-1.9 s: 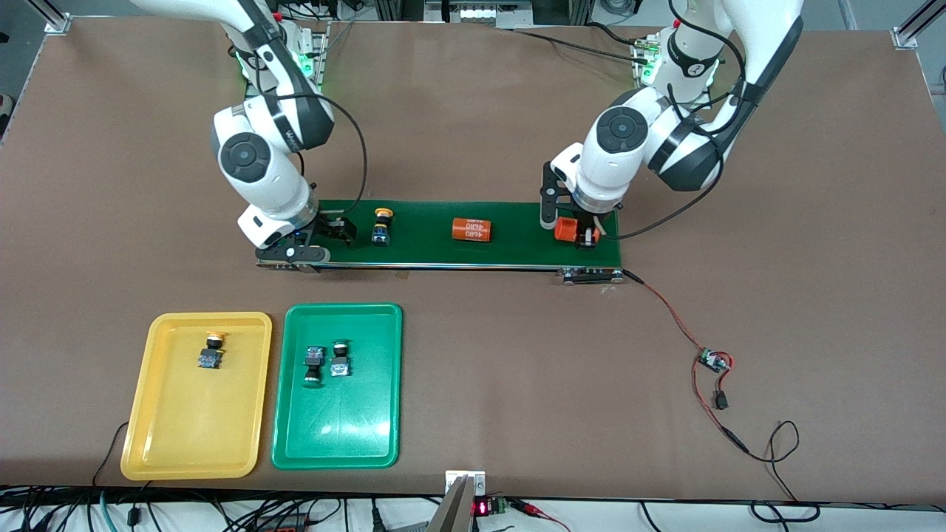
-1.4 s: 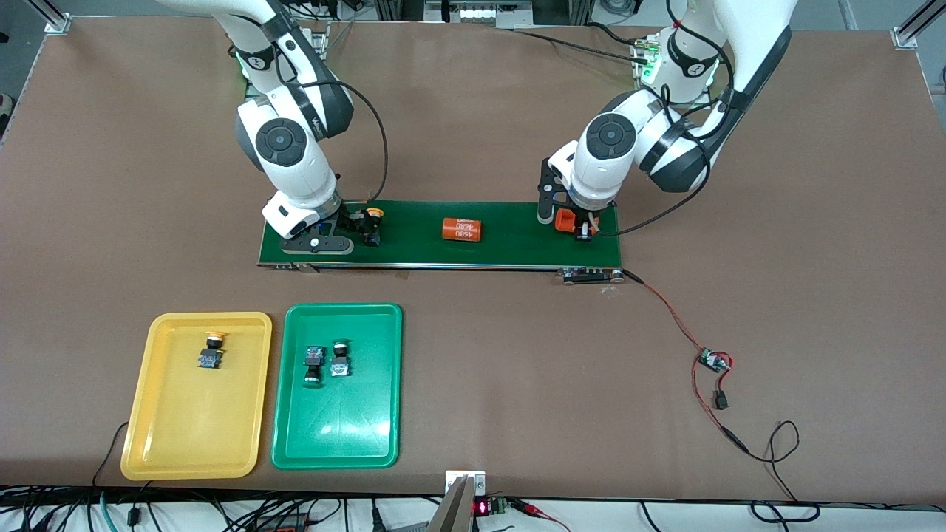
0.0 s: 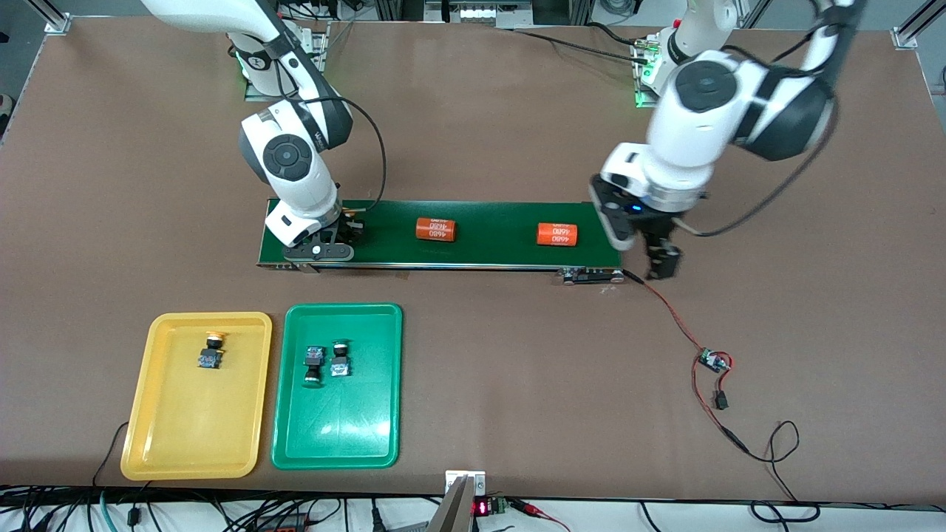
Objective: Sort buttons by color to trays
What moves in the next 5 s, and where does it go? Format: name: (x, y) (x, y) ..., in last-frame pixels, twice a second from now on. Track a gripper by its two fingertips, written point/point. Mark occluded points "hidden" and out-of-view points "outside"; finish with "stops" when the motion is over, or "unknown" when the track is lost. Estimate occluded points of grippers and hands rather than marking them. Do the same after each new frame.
yellow-capped push button: (347, 226) (301, 261) (244, 310) (230, 342) (233, 348) (241, 350) (249, 351) stops
orange cylinder: (435, 229) (426, 229) (417, 229) (409, 229) (399, 228) (391, 228) (382, 228) (373, 228) (364, 228) (355, 228) (346, 228)
orange cylinder: (557, 233) (548, 234) (538, 233) (530, 230) (520, 229) (512, 229) (503, 229) (494, 229) (485, 229) (476, 229) (466, 229)
robot's left gripper: (627, 236)/(646, 276) (704, 249)/(747, 287) (739, 228)/(798, 239) (820, 231)/(875, 227) (797, 227)/(853, 225) (796, 224)/(853, 223) (794, 225)/(852, 224) (792, 227)/(850, 226) (792, 227)/(851, 226) (788, 225)/(846, 224) (784, 216)/(842, 218)
robot's right gripper: (330, 244)/(346, 244) (279, 280)/(294, 280) (225, 332)/(241, 332) (222, 360)/(237, 359) (218, 363)/(239, 362) (196, 367)/(238, 364) (107, 301)/(162, 300) (38, 199)/(104, 198) (48, 192)/(110, 193) (48, 195)/(110, 195) (42, 198)/(104, 199)

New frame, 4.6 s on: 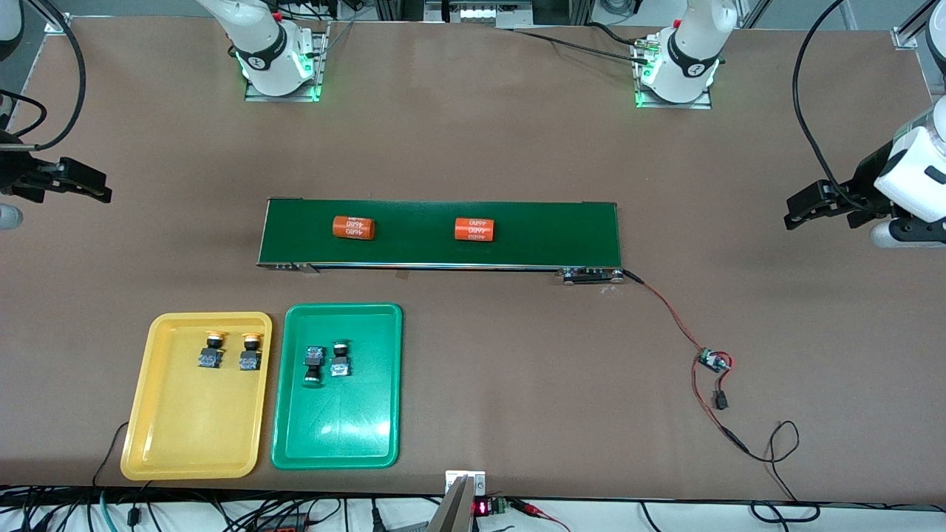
orange cylinder: (353, 228) (345, 228) (335, 228) (327, 228) (318, 227) (308, 226) (300, 226) (290, 226) (281, 226) (273, 226) (262, 227)
orange cylinder: (475, 229) (465, 229) (455, 229) (446, 229) (437, 229) (428, 229) (419, 229) (411, 228) (402, 228) (393, 228) (384, 228)
robot's right gripper: (45, 197)/(107, 197) (41, 198)/(103, 199) (39, 182)/(101, 184) (43, 172)/(105, 173) (41, 172)/(103, 174) (39, 176)/(101, 178) (64, 191)/(121, 189) stops

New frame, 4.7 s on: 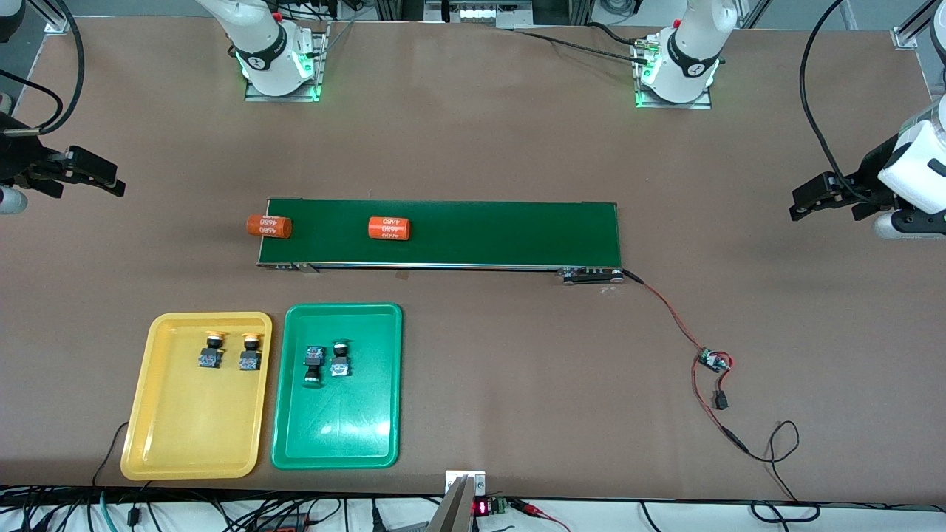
orange cylinder: (269, 226) (255, 227) (236, 227) (228, 226) stops
orange cylinder: (389, 228) (379, 228) (369, 228) (360, 228) (352, 228) (343, 228) (335, 228) (327, 227) (318, 226) (309, 226) (301, 226)

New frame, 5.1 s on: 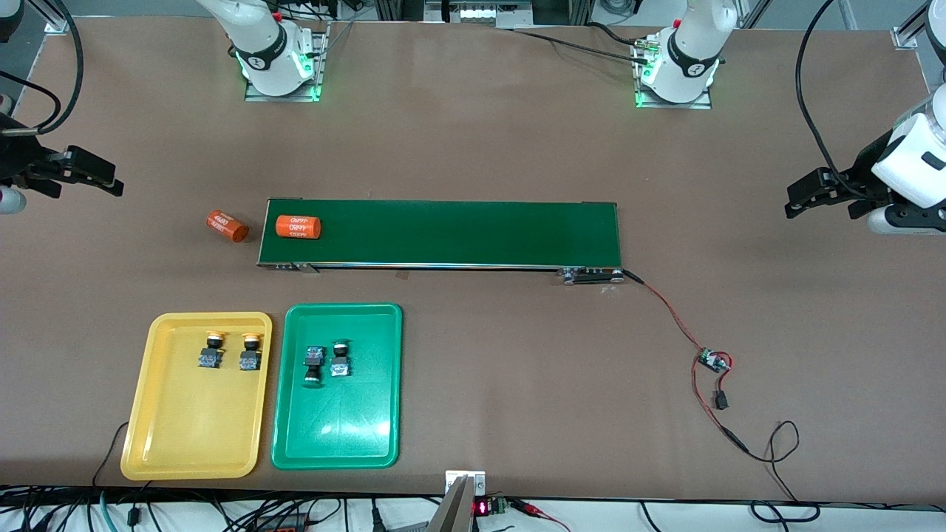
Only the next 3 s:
orange cylinder: (299, 226) (290, 226) (281, 226) (271, 226) (263, 226) (250, 224) (250, 220)

